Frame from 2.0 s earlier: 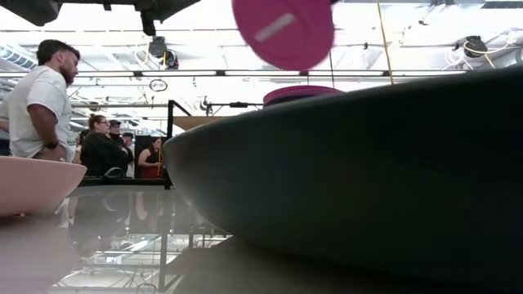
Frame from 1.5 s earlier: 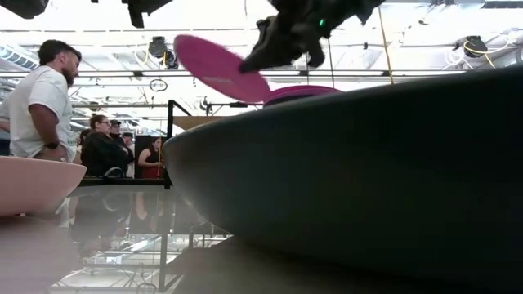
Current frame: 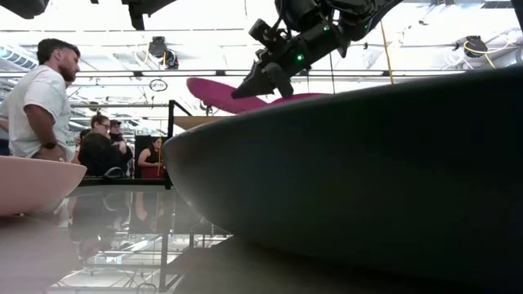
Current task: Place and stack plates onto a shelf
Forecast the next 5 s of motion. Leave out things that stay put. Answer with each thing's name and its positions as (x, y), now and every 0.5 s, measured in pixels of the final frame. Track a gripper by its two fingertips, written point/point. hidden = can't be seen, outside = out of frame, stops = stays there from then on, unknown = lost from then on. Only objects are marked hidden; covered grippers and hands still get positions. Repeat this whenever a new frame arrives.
light pink plate: (7, 186) (7, 186) (7, 186) (7, 186) (7, 186) (7, 186) (7, 186) (78, 114) (150, 42) (232, 27) (238, 72)
robot's left gripper: outside outside outside (213, 11)/outside (225, 37)/(219, 15) (127, 136)/(97, 115) (76, 185)/(35, 176) (47, 209)/(35, 207) (148, 81)/(148, 81) (219, 43)/(219, 43) (216, 85)/(216, 85)
robot's right gripper: (234, 90)/(234, 90) (231, 92)/(231, 89) (237, 16)/(237, 16) outside outside/(376, 3) outside stops

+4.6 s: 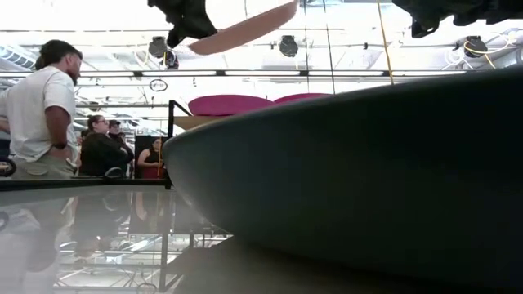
light pink plate: (244, 30) (237, 79) (233, 99) stops
robot's left gripper: (220, 44)/(220, 44) (214, 88)/(214, 88) (210, 93)/(214, 89) (215, 36)/(218, 29) (210, 2)/outside (196, 22)/(196, 12) (195, 22)/(195, 11) (195, 30)/(195, 20) stops
robot's right gripper: outside outside outside/(393, 2) (405, 2)/(394, 11) (402, 12)/(392, 21) (396, 30)/(386, 37) (456, 83)/(438, 92) outside/(503, 135) outside outside (516, 154)/(516, 154)

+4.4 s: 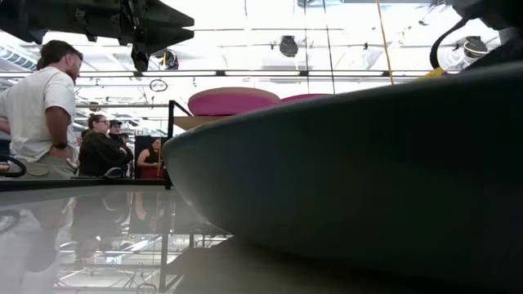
beige plate: hidden hidden (376, 65) (320, 70) (265, 74) (246, 88) (239, 91) stops
robot's left gripper: (195, 33)/(195, 22) (195, 33)/(195, 23) (195, 35)/(195, 25) (195, 36)/(195, 26) (195, 36)/(195, 26) (195, 36)/(195, 26) (194, 44)/(193, 35) (265, 22)/(264, 11) (313, 74)/(314, 63) (308, 128)/(310, 110) (306, 167)/(317, 151)
robot's right gripper: outside outside (381, 79)/(381, 79) (303, 16)/(303, 16) (272, 62)/(272, 62) (269, 65)/(271, 67) (294, 18)/(294, 26) outside/(355, 8) (383, 6)/(374, 18) (382, 15)/(373, 25) (382, 15)/(373, 26)

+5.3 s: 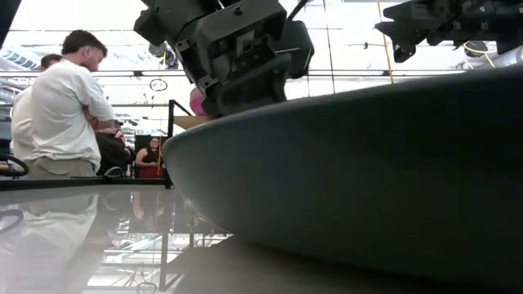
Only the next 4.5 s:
dark green plate: (400, 176) (346, 135) (291, 94) (256, 57) (238, 74) (236, 85) stops
robot's left gripper: (293, 180)/(303, 165) (273, 187)/(274, 184) (268, 127)/(268, 127) (225, 32)/(225, 32) (210, 68)/(210, 68) (207, 74)/(214, 69) (210, 19)/(214, 12) (186, 8)/(187, 4) (164, 39)/(164, 34) (151, 73)/(151, 69)
robot's right gripper: (382, 15)/(373, 26) (382, 16)/(373, 26) (382, 16)/(373, 26) (382, 16)/(373, 27) (382, 16)/(373, 27) (381, 16)/(373, 27) (385, 30)/(377, 40) (416, 9)/(404, 21) (418, 39)/(410, 49) (402, 63)/(395, 71)

